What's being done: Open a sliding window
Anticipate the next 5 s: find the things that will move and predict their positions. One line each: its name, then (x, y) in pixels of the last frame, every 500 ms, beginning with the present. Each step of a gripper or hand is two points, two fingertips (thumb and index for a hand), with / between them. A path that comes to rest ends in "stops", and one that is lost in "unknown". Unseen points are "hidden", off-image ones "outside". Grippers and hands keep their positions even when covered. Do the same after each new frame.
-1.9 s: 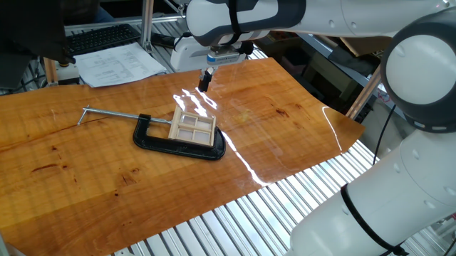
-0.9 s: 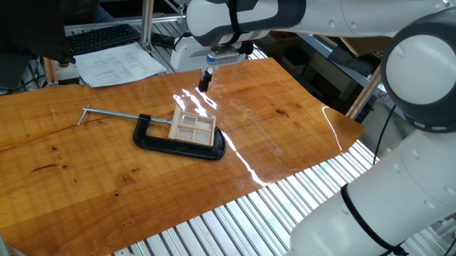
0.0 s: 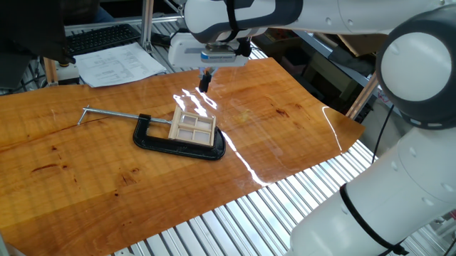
robot gripper: (201, 91)/(205, 92) (201, 91)/(205, 92) (200, 88)/(205, 89) (200, 89)/(204, 90) (200, 92)/(204, 93) (200, 94)/(204, 95) (200, 95)/(204, 95) (200, 95)/(204, 96) (200, 98)/(204, 98) (200, 102)/(204, 103) (199, 109)/(202, 110)

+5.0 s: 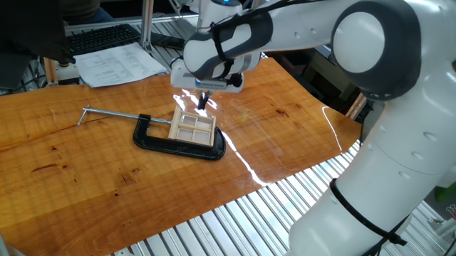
robot gripper: (199, 109)/(202, 110) (198, 114)/(201, 115) (197, 119)/(201, 119) (197, 124)/(200, 124) (197, 127)/(200, 128) (196, 131)/(199, 132) (196, 133)/(199, 134) stops
human hand: outside outside outside outside outside outside (61, 110)/(71, 106) (76, 109)/(85, 106) (83, 109)/(93, 106) stops

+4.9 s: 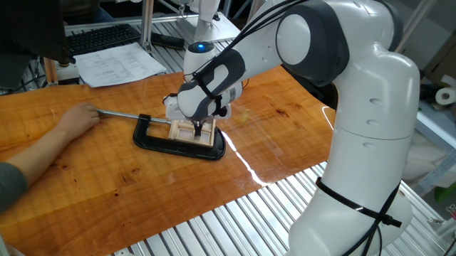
sliding wooden window sash: (203, 131) (202, 131) (201, 131) (201, 131) (200, 130) (199, 130) (198, 130) (197, 130) (197, 130) (197, 130) (193, 129)
robot gripper: (196, 136)/(199, 137) (194, 136)/(198, 137) (193, 136)/(197, 137) (193, 135)/(197, 136) (194, 136)/(197, 136) (193, 136)/(197, 137) (192, 135)/(195, 136) (190, 134)/(194, 135) (190, 135)/(194, 136) (189, 136)/(193, 136) (185, 135)/(189, 136)

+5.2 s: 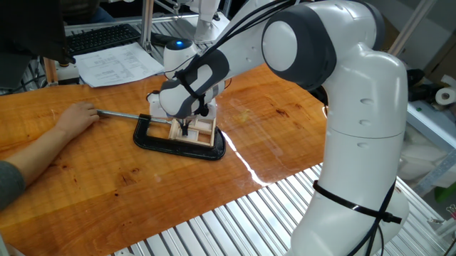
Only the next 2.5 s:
robot gripper: (183, 135)/(187, 136) (181, 135)/(185, 135) (179, 134)/(182, 135) (178, 131)/(182, 132) (178, 127)/(181, 128) (177, 126)/(181, 127)

